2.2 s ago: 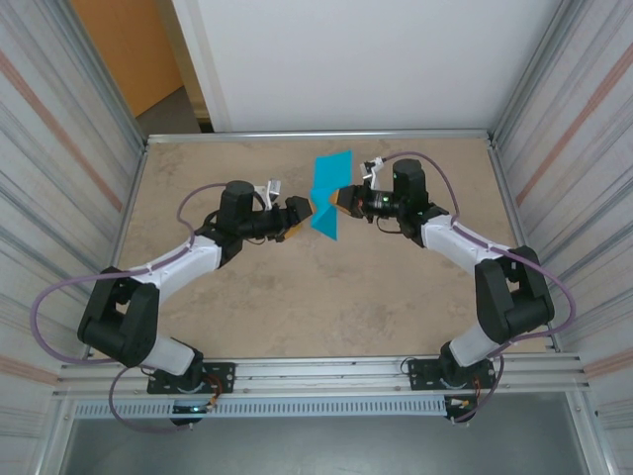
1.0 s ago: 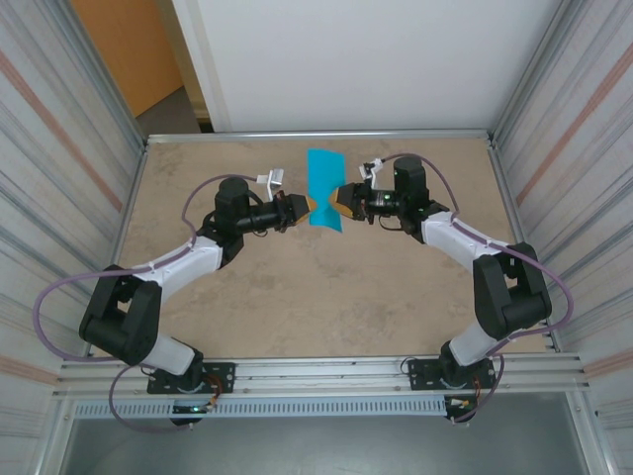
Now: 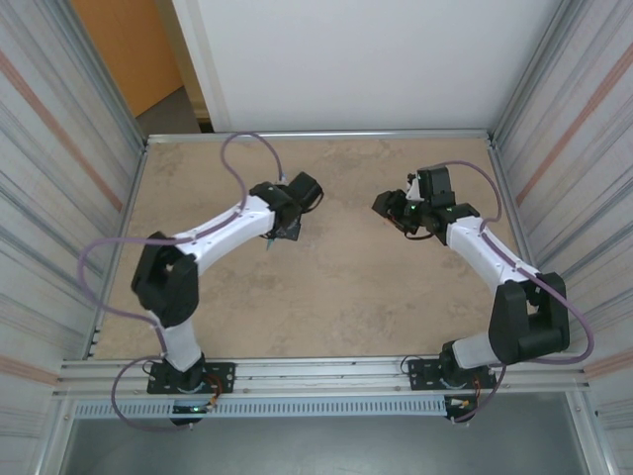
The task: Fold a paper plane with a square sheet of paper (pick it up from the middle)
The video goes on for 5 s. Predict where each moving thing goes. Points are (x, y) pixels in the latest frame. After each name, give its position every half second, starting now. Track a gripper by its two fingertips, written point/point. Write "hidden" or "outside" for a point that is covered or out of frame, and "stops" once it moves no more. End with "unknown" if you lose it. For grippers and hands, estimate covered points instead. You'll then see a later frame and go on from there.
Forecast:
teal sheet of paper: (276, 218) (285, 228) (292, 237) (292, 237) (302, 243) (317, 252) stops
robot's left gripper: (275, 226)/(277, 227) (302, 248)/(312, 250) (275, 235)/(293, 230) (253, 254)/(274, 240) (255, 256)/(278, 240) (270, 268)/(291, 253) (286, 270)/(299, 261) (296, 279)/(303, 274) (304, 271)/(311, 266) (305, 260)/(310, 256) (307, 261)/(307, 261)
robot's right gripper: (374, 206)/(384, 214) (382, 213)/(392, 221) (338, 231)/(348, 236) (288, 239)/(297, 241) (307, 252)/(315, 253) (318, 256)/(326, 258) (322, 258)/(329, 260) (324, 257)/(329, 260) (324, 257)/(329, 259) (324, 257)/(329, 259) (323, 251)/(335, 254)

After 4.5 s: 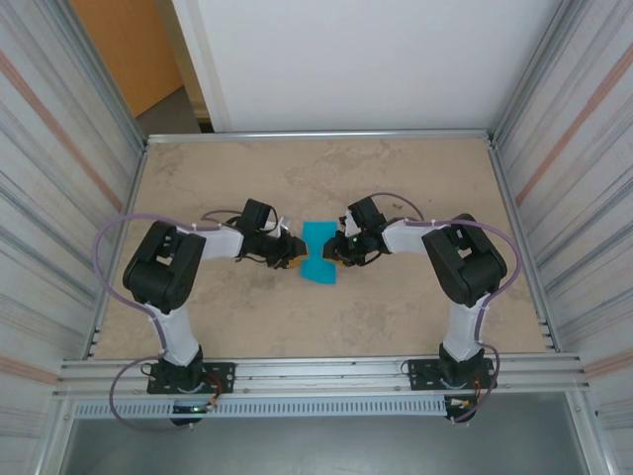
robot's right gripper: (324, 257)/(329, 259) (323, 250)/(335, 253) (312, 272)/(330, 258) (305, 282)/(317, 265) (311, 275)/(317, 266) (311, 274)/(318, 264) (313, 272)/(314, 271) (315, 286)/(315, 285) (317, 280)/(318, 279) (325, 274)/(325, 274) (325, 275)/(326, 275)

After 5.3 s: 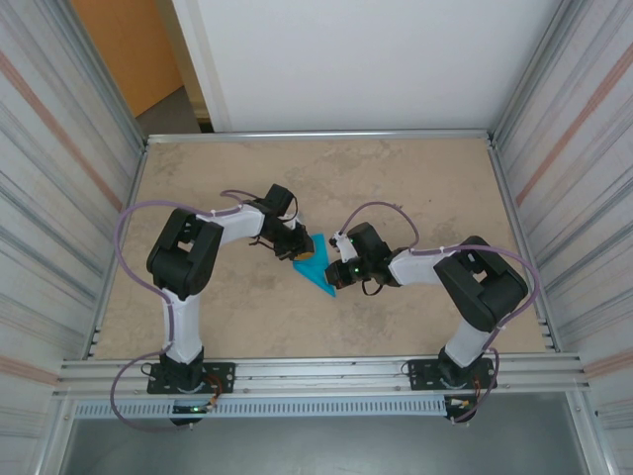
robot's left gripper: (310, 257)/(314, 255) (310, 257)/(314, 255) (311, 257)/(314, 255) (312, 247)/(314, 246) (314, 268)/(316, 268) (309, 274)/(311, 273) (309, 274)/(310, 273) (311, 273)/(311, 273) (311, 273)/(311, 273) (311, 273)/(312, 272) (313, 269)/(315, 268)
robot's right gripper: (326, 275)/(326, 275) (326, 275)/(326, 275) (326, 275)/(326, 275) (325, 274)/(325, 274) (324, 274)/(324, 274) (323, 274)/(324, 274) (321, 273)/(325, 272) (331, 263)/(339, 263) (318, 277)/(320, 277) stops

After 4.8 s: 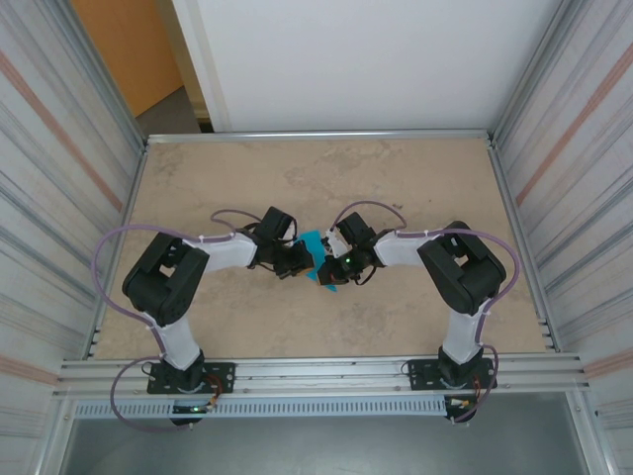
robot's left gripper: (312, 269)/(314, 268) (311, 272)/(312, 271) (294, 264)/(296, 263) (297, 256)/(299, 255) (306, 270)/(307, 270) (307, 270)/(307, 270) (304, 260)/(308, 258) (288, 267)/(295, 261) stops
robot's right gripper: (318, 282)/(319, 282) (318, 282)/(319, 282) (317, 283)/(318, 283) (314, 280)/(315, 280) (314, 280)/(316, 280) (325, 287)/(327, 287) (328, 273)/(330, 273) (316, 267)/(320, 267) stops

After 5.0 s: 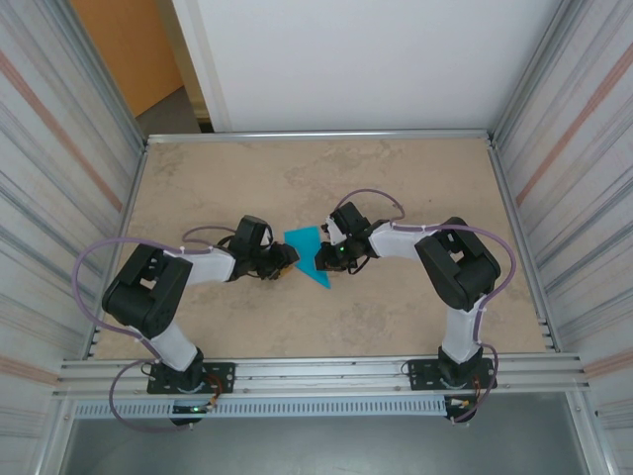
robot's left gripper: (292, 267)/(299, 260) (297, 262)/(302, 257) (296, 258)/(301, 252) (300, 259)/(303, 255) (299, 257)/(300, 256) (296, 253)/(296, 252) (297, 253)/(297, 253) (298, 252)/(298, 251) (293, 256)/(298, 250) (283, 249)/(290, 241) (280, 257)/(287, 248)
robot's right gripper: (317, 267)/(320, 267) (317, 266)/(320, 267) (317, 267)/(320, 267) (317, 266)/(320, 267) (318, 258)/(330, 257) (306, 273)/(317, 266) (306, 269)/(316, 263) (309, 269)/(317, 264) (310, 268)/(317, 263) (312, 266)/(320, 260) (314, 264)/(319, 261)

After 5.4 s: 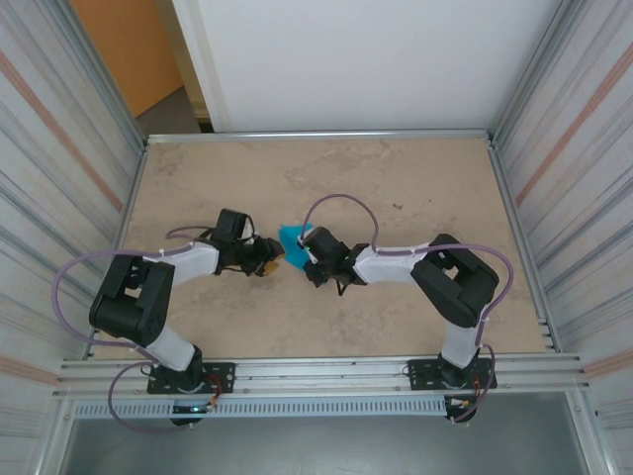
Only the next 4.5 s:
robot's left gripper: (278, 264)/(285, 255) (282, 261)/(289, 253) (292, 258)/(301, 250) (295, 257)/(303, 250) (294, 260)/(304, 252) (295, 260)/(305, 252) (295, 260)/(306, 252) (292, 260)/(304, 252) (292, 257)/(302, 250) (305, 254)/(309, 250)

